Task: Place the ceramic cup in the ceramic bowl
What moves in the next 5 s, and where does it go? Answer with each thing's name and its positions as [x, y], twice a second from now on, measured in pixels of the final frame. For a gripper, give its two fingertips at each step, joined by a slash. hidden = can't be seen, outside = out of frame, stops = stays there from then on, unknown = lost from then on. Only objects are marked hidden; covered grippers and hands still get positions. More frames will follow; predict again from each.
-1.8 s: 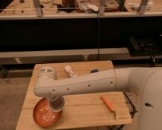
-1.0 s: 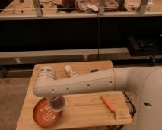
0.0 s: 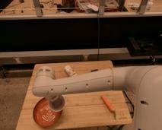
robot's right gripper: [55, 94]/[55, 95] [55, 94]/[55, 95] [54, 94]/[55, 95] [54, 94]/[55, 95] [54, 94]/[55, 95] [54, 95]/[55, 96] [54, 95]/[55, 96] [55, 95]/[55, 96] [55, 94]/[56, 96] [54, 93]/[57, 98] [54, 93]/[57, 98]

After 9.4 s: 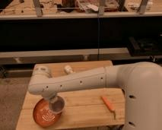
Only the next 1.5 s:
white ceramic cup: [57, 105] [51, 107] [47, 109] [48, 109]
robot's right gripper: [53, 93]/[58, 102] [52, 92]/[59, 103] [52, 92]/[59, 103] [53, 86]/[64, 103]

